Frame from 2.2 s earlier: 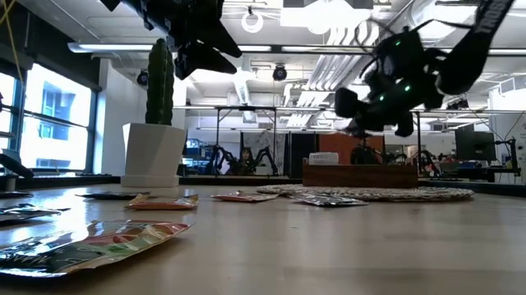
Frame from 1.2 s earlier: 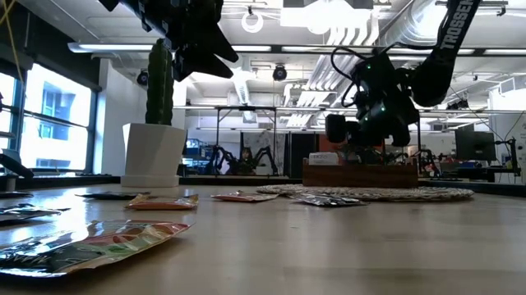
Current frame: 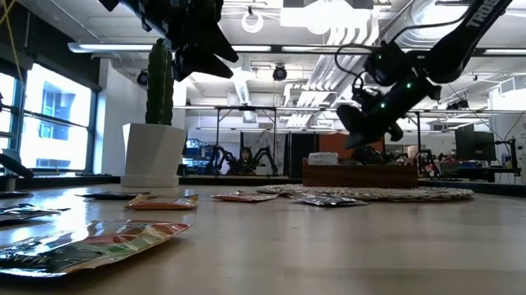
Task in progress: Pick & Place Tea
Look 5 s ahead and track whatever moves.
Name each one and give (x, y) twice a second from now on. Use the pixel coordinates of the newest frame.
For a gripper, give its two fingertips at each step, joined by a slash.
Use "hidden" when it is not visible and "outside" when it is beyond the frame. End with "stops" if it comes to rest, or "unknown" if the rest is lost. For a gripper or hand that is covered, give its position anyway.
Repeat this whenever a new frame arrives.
dark foil tea packet: (327, 200) (327, 200) (327, 200) (327, 200) (327, 200) (327, 200) (326, 200) (380, 211) (389, 213) (363, 208) (313, 204)
robot's right gripper: (345, 148)/(345, 148) (351, 162)/(351, 162) (342, 141)/(342, 141) (312, 93)/(312, 94) (332, 176)/(321, 172) (340, 213)/(329, 206) (346, 219)/(345, 219) (408, 157)/(408, 157) (431, 186)/(407, 185) (422, 225)/(393, 215) (304, 159)/(289, 141)

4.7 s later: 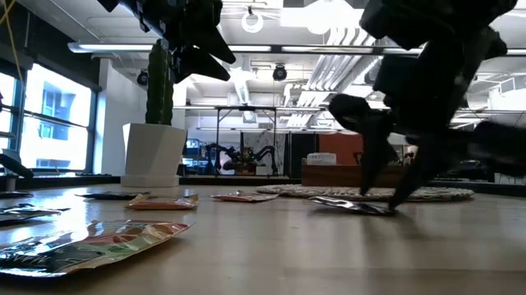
dark foil tea packet: (353, 206) (305, 203) (305, 203) (303, 204) (300, 204) (299, 204) (304, 203) (311, 204) (309, 207) (307, 210) (307, 211)
red tea packet: (245, 197) (245, 197) (245, 197) (250, 197) (255, 197) (256, 197) (254, 199) (256, 199) (259, 200) stops
robot's left gripper: (230, 77)/(235, 62) (230, 93)/(236, 79) (245, 129)/(250, 117) (257, 198)/(264, 191) (272, 206)/(279, 198) (269, 209)/(277, 197) (267, 211)/(277, 195) (272, 204)/(282, 189) (272, 202)/(282, 185) (287, 184)/(294, 169) (283, 187)/(288, 173)
robot's right gripper: (392, 215)/(368, 203) (288, 127)/(278, 109) (350, 157)/(345, 159) (339, 205)/(348, 211) (312, 201)/(322, 208) (316, 204)/(317, 204) (308, 180)/(308, 180) (317, 182)/(317, 182) (299, 163)/(299, 163) (339, 178)/(333, 180) (329, 204)/(334, 210)

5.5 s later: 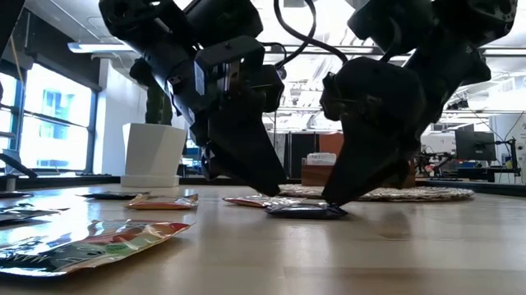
dark foil tea packet: (307, 211) (324, 204) (335, 180) (347, 156) (351, 161) hidden hidden hidden hidden hidden hidden
dark foil tea packet: (113, 195) (113, 195) (113, 195) (113, 195) (113, 195) (113, 195) (113, 195) (113, 195) (128, 194) stops
robot's left gripper: (275, 196)/(281, 184) (273, 198)/(279, 190) (267, 169)/(274, 162) (268, 168)/(276, 162) (268, 169)/(275, 161) (240, 136)/(246, 127) (149, 136)/(153, 132) (109, 183)/(116, 181) (119, 198)/(127, 197) (134, 183)/(142, 180) (107, 178)/(116, 177)
robot's right gripper: (335, 209)/(338, 214) (332, 208)/(333, 208) (358, 114)/(358, 114) (357, 129)/(357, 129) (358, 147)/(358, 147) (358, 137)/(362, 133) (328, 94)/(329, 98) (231, 120)/(236, 126) (178, 182)/(186, 186) (171, 187)/(181, 193) (168, 184)/(177, 190)

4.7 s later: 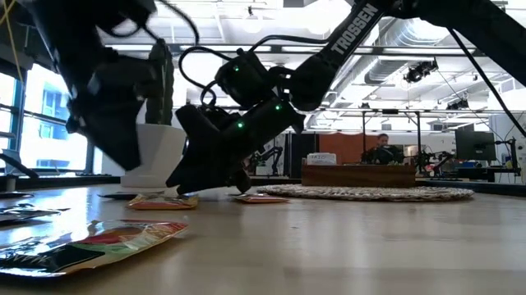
dark foil tea packet: (131, 195) (131, 195) (142, 195) (154, 195) (155, 195) (165, 194) (227, 151) (296, 103) (350, 111) (350, 145) (348, 159)
robot's left gripper: (132, 168)/(139, 164) (98, 196)/(106, 197) (104, 203)/(113, 205) (126, 201)/(132, 203) (113, 167)/(121, 170) (132, 197)/(142, 200) (135, 196)/(144, 199) (130, 192)/(138, 195) (133, 192)/(142, 195) (153, 183)/(163, 184) (152, 184)/(161, 185)
robot's right gripper: (170, 186)/(180, 192) (166, 181)/(175, 188) (164, 179)/(174, 186) (168, 182)/(178, 189) (174, 184)/(183, 190) (172, 187)/(182, 193) (179, 197)/(181, 198) (262, 117)/(263, 117) (366, 109)/(367, 109) (353, 147)/(353, 147) (345, 158)/(348, 157)

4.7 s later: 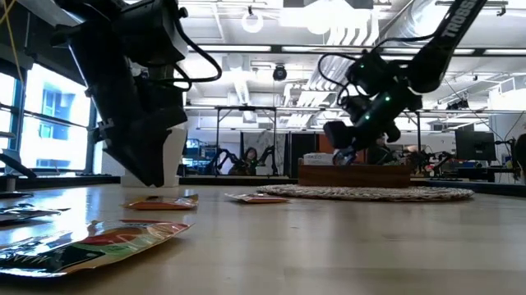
dark foil tea packet: (345, 157) (349, 160) (351, 163) (350, 167) (350, 171) hidden hidden hidden hidden hidden hidden
dark foil tea packet: (7, 195) (7, 195) (7, 195) (7, 195) (7, 195) (7, 195) (7, 195) (27, 196) (79, 198) (99, 198) (102, 199)
robot's left gripper: (153, 183)/(162, 184) (151, 184)/(160, 185) (151, 185)/(160, 186) (150, 186)/(160, 186) (151, 186)/(160, 186) (147, 174)/(156, 174) (66, 126)/(71, 125) outside (96, 180)/(106, 171) (115, 168)/(124, 163) (89, 195)/(103, 193)
robot's right gripper: (344, 153)/(345, 153) (345, 158)/(350, 157) (351, 144)/(357, 142) (362, 156)/(363, 156) (347, 168)/(347, 168) (346, 134)/(346, 134) (311, 101)/(311, 101) (303, 111)/(305, 111) (292, 100)/(295, 102) (278, 86)/(277, 91) (227, 131)/(228, 132)

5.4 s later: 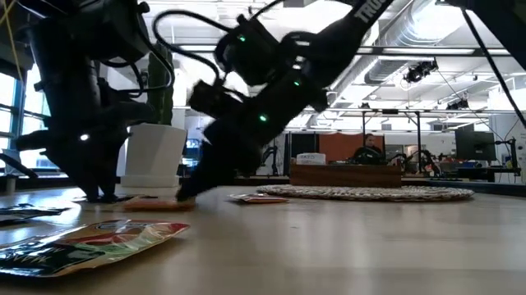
dark foil tea packet: (105, 199) (122, 197) (134, 196) hidden hidden hidden hidden hidden hidden hidden hidden
orange tea packet: (159, 204) (148, 206) (156, 206) (162, 207) (167, 208) (173, 208) stops
robot's left gripper: (95, 199)/(110, 197) (127, 195)/(141, 188) (135, 198)/(146, 193) (156, 187)/(157, 187) (242, 90)/(243, 90) outside outside outside outside outside outside
robot's right gripper: (180, 192)/(184, 189) (166, 202)/(171, 196) (176, 199)/(179, 194) (214, 184)/(214, 181) (308, 87)/(308, 87) (331, 15)/(325, 24) outside/(274, 3) outside outside outside outside

